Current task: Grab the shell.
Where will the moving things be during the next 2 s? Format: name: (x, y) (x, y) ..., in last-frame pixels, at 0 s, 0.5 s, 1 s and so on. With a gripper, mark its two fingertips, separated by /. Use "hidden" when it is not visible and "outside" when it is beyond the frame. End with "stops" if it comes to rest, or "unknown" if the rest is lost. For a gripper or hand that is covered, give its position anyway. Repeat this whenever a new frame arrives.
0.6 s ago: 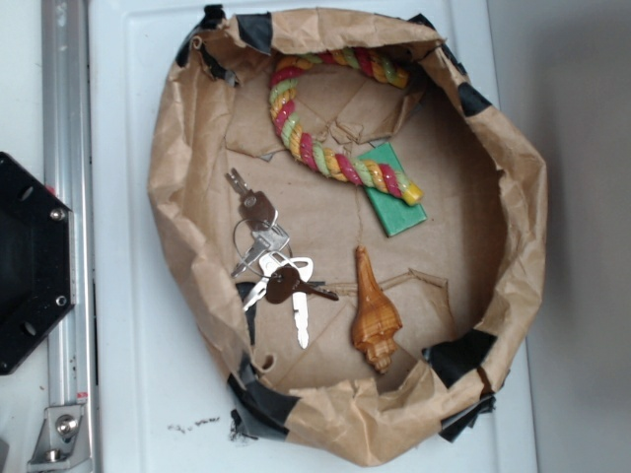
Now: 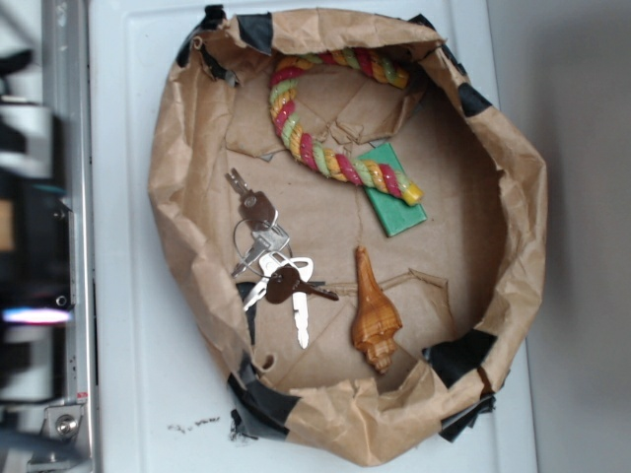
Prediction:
robot's right gripper: (65, 170)/(69, 320) (356, 185)/(322, 296) (413, 184)/(372, 278) (410, 246)/(355, 320) (423, 257)/(381, 321)

